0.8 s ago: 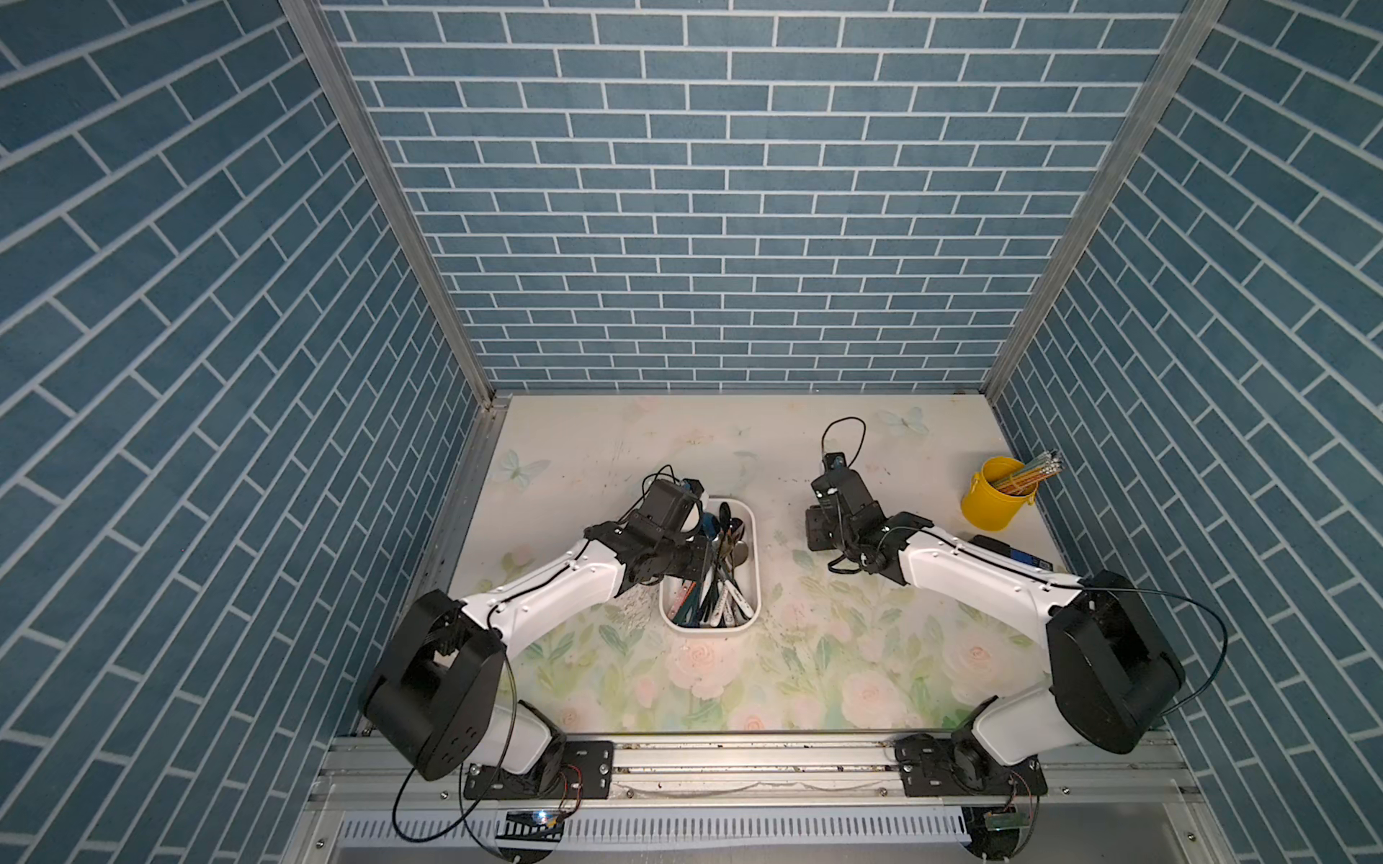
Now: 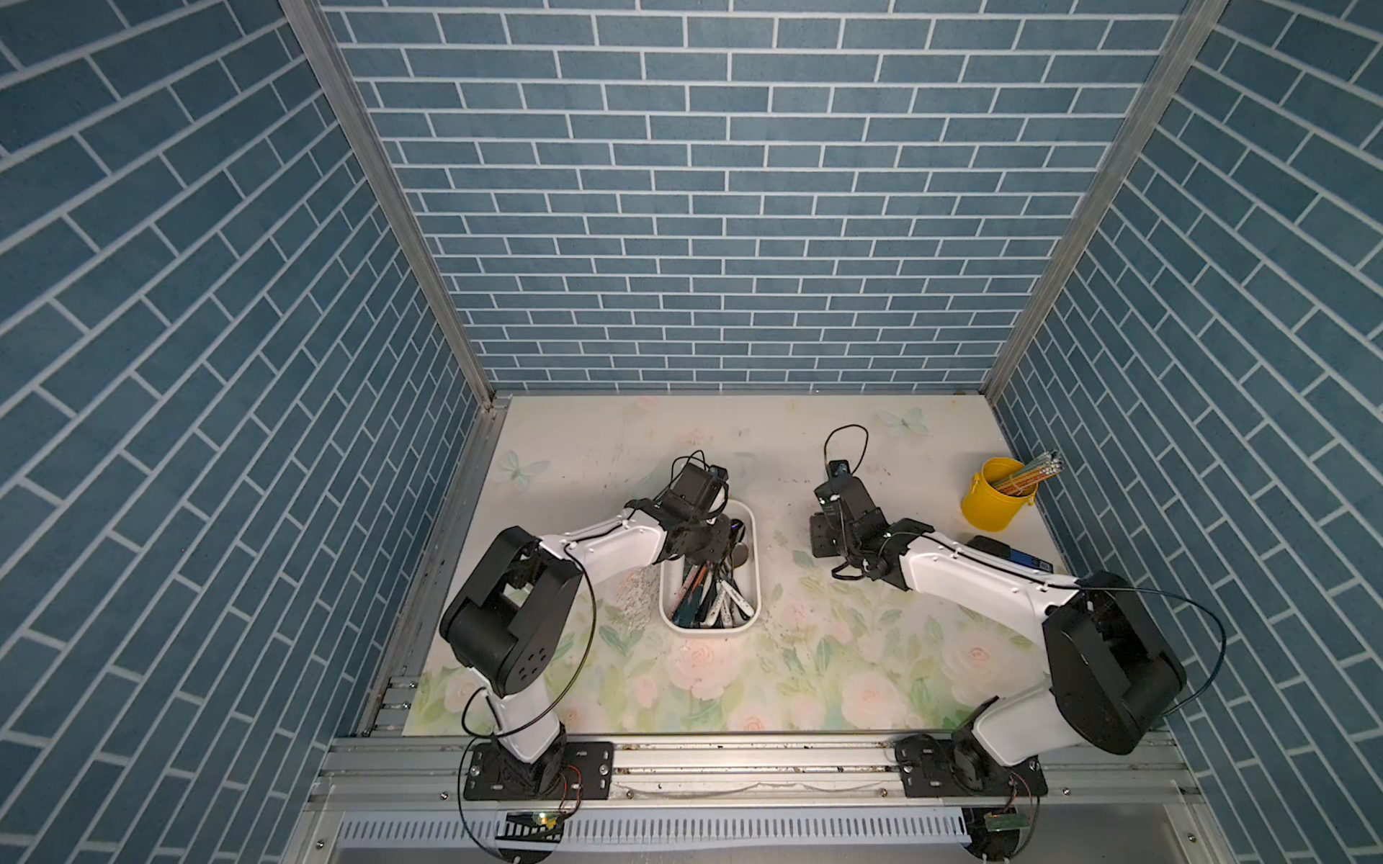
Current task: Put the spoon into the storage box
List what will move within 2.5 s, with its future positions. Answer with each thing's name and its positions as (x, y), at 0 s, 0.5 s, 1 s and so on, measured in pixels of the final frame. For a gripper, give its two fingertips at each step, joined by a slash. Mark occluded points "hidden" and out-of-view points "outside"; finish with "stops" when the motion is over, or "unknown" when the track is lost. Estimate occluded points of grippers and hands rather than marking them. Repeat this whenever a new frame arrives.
robot's left gripper: (706, 533)/(720, 538) (698, 525)/(713, 531) (610, 487)/(649, 492) (522, 526)/(572, 515) (525, 518)/(580, 508) (523, 512)/(579, 502)
robot's right gripper: (819, 524)/(837, 522) (824, 521)/(841, 519) (866, 519)/(919, 517) (910, 526)/(966, 529) (903, 511)/(958, 510) (903, 505)/(958, 503)

